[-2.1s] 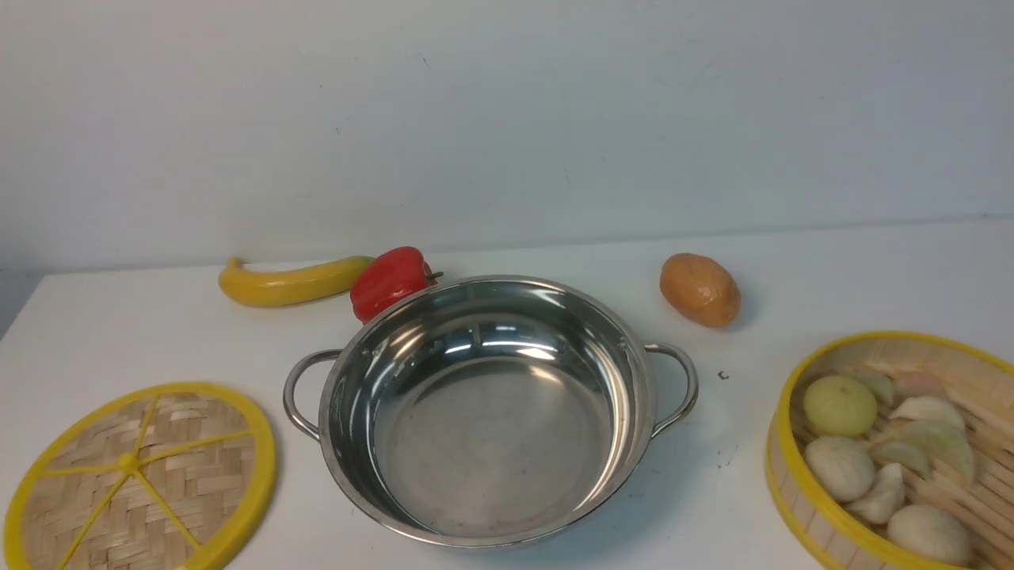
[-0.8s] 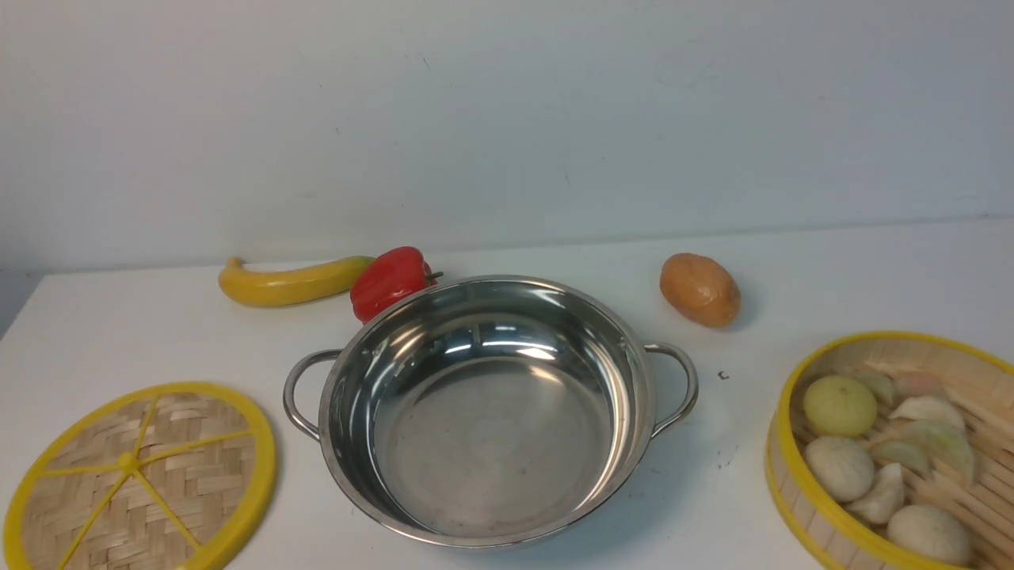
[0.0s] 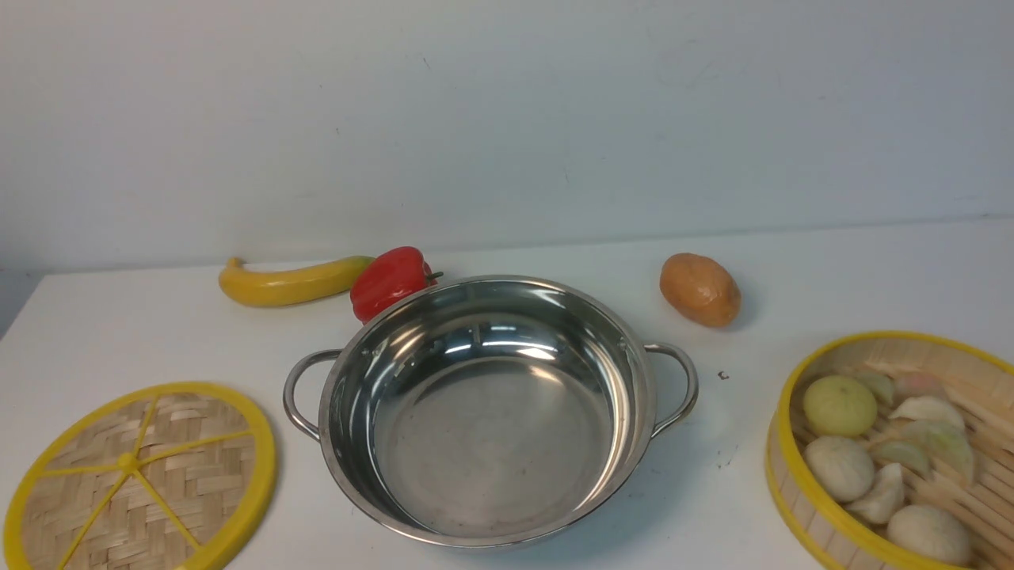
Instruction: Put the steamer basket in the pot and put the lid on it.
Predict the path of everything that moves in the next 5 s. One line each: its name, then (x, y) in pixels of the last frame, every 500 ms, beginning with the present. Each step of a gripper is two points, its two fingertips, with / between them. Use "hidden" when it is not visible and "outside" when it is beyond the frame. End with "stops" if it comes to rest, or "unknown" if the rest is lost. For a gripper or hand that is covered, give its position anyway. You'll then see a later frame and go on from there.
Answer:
robot's left gripper: outside outside outside outside outside (90, 543)/(127, 546) (20, 532)/(105, 547) outside/(78, 539) outside/(82, 536) outside/(84, 531) outside/(86, 528)

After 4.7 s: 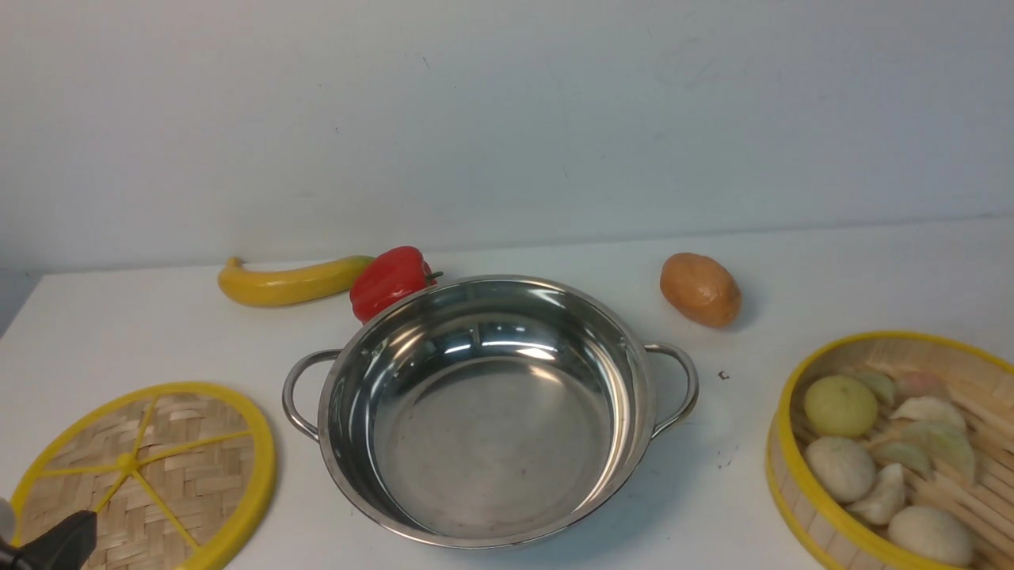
yellow-rimmed bamboo steamer basket with food: (921, 459) (921, 459) (921, 459) (927, 458) (892, 392) (846, 311) (720, 311) (588, 343) (515, 370) (509, 372) (502, 395)
robot's left gripper: outside/(85, 528) outside/(86, 528) outside/(86, 528) outside/(86, 528) outside/(87, 528) (5, 512)/(95, 527) (11, 521)/(101, 536) (15, 531)/(104, 547) stops
robot's right gripper: outside outside outside outside outside (991, 284)/(999, 284) (828, 285)/(835, 284) (686, 289)/(692, 287) (608, 300)/(614, 298) (608, 313)/(613, 310) (595, 327)/(600, 324)

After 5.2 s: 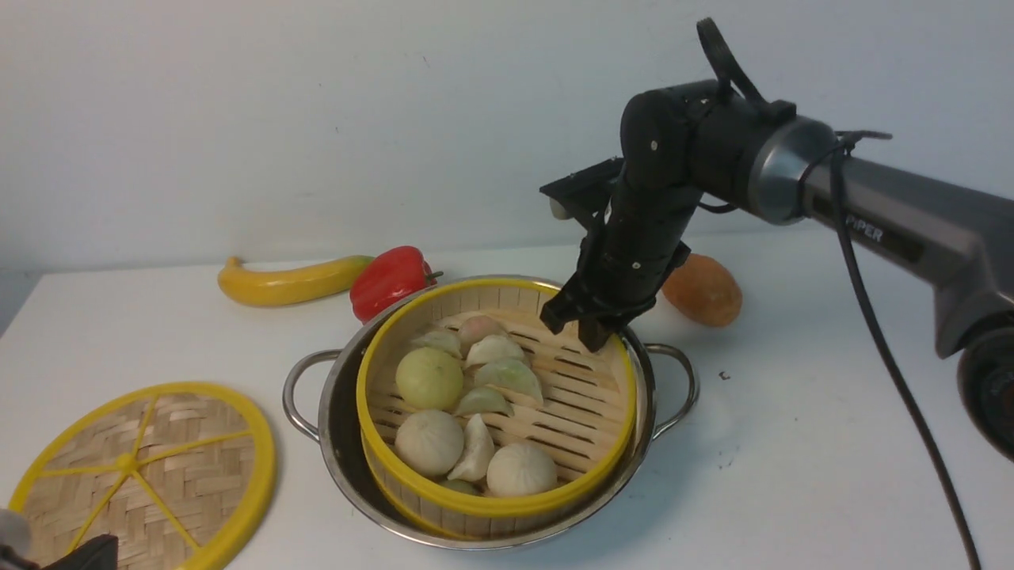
yellow-rimmed bamboo steamer basket with food: (496, 407) (500, 409) (504, 412) (504, 412) (504, 413) (492, 416) (477, 420) (480, 418) stops
robot's right gripper: (591, 340)/(596, 337) (586, 325)/(596, 318) (555, 293)/(589, 273) (567, 291)/(601, 269) (556, 316)/(578, 298) (561, 325)/(574, 313) (558, 334)/(563, 330) (553, 324)/(564, 315) (559, 314)/(582, 293) (554, 316)/(577, 296) (550, 261)/(575, 239)

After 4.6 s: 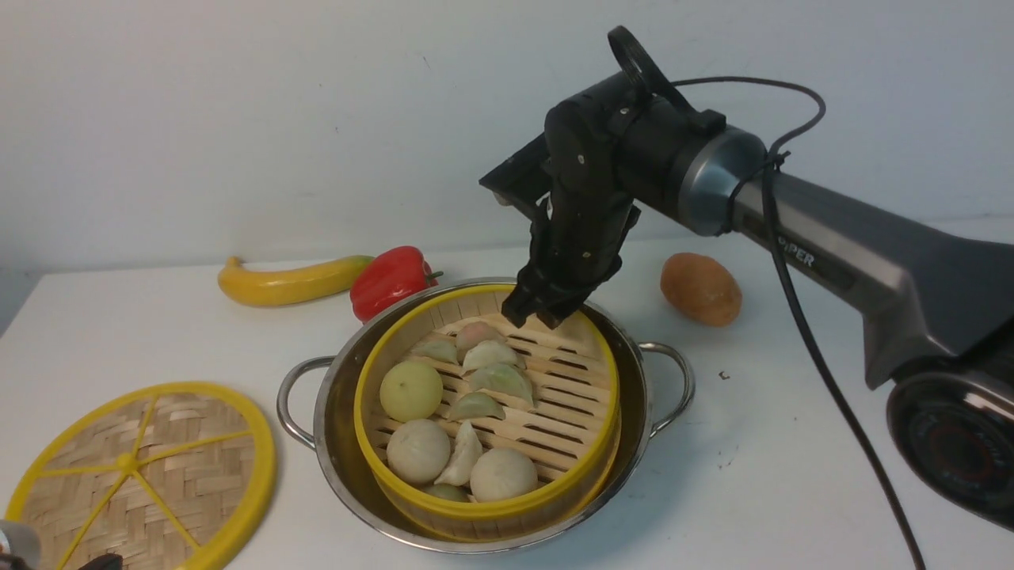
robot's left gripper: (23, 554)/outside (25, 556)/outside (28, 564)/outside (28, 564)/outside (27, 564)/outside (18, 536)/(106, 550) (14, 532)/(103, 545) (13, 529)/(103, 542) (20, 527)/(108, 539) (22, 440)/(107, 450) outside/(78, 397)
robot's right gripper: (551, 317)/(574, 296) (552, 264)/(577, 243) (563, 279)/(587, 258) (559, 289)/(582, 269) (611, 185)/(624, 176) outside outside outside outside outside (999, 321)/(1001, 320)

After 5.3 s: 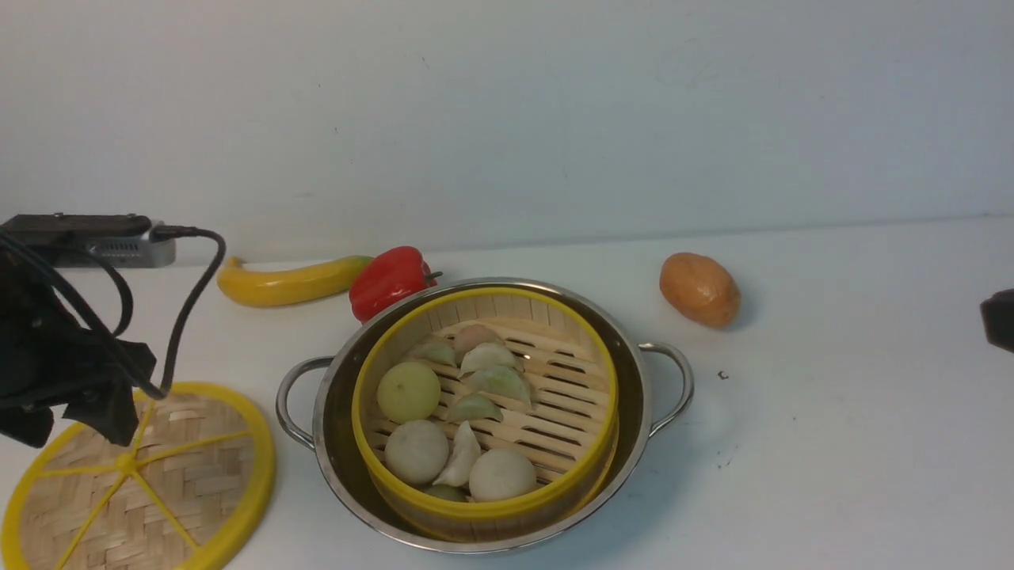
yellow-rimmed woven bamboo lid: (139, 480) (139, 480) (139, 480) (139, 480) (139, 480) (139, 480) (135, 478) (131, 477) (119, 389) (235, 305) (382, 334)
robot's left gripper: (55, 426)/(125, 426) (72, 431)/(134, 422) (100, 454)/(158, 442) (107, 468)/(164, 454) (113, 474)/(170, 460) (120, 469)/(163, 459) (129, 462)/(155, 456) (126, 461)/(140, 458) (73, 358)/(89, 356) (219, 271)/(234, 273) (367, 302)/(380, 306)
robot's right gripper: (995, 321)/(996, 320) (988, 321)/(991, 320) (988, 322)/(991, 319) (988, 318)/(992, 315) (985, 315)/(989, 311) (983, 315)/(990, 311) (983, 315)/(989, 311) (982, 315)/(989, 310) (980, 316)/(988, 310) (974, 319)/(984, 313) (972, 320)/(982, 313)

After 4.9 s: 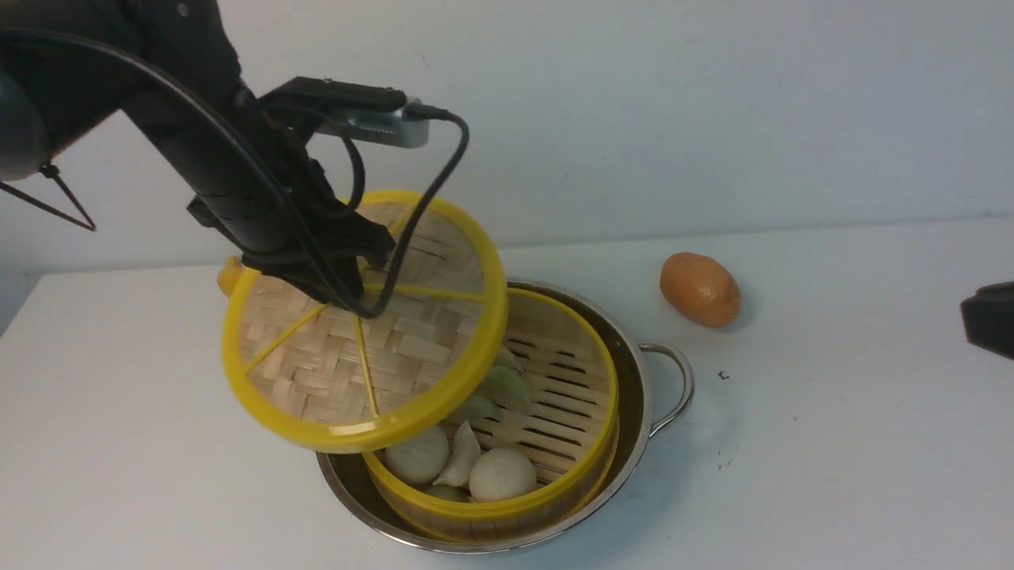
yellow-rimmed woven bamboo lid: (364, 321) (452, 383) (471, 404) (499, 315) (496, 312) (492, 303) (477, 308) (469, 376) (472, 399) (487, 375) (491, 342)
robot's left gripper: (335, 287)/(348, 291) (430, 346)/(442, 351) (453, 374)/(465, 380) (473, 286)/(486, 291) (481, 294)/(494, 299) (462, 272)/(476, 277) (430, 295)/(445, 300) (446, 340)/(460, 345) (452, 362)/(465, 367) (467, 342)/(480, 347) (470, 314)/(483, 318)
robot's right gripper: (973, 320)/(982, 313) (962, 329)/(972, 321) (961, 331)/(972, 322) (961, 331)/(972, 322) (960, 331)/(972, 322) (960, 332)/(973, 322) (959, 336)/(972, 326) (959, 335)/(972, 325) stops

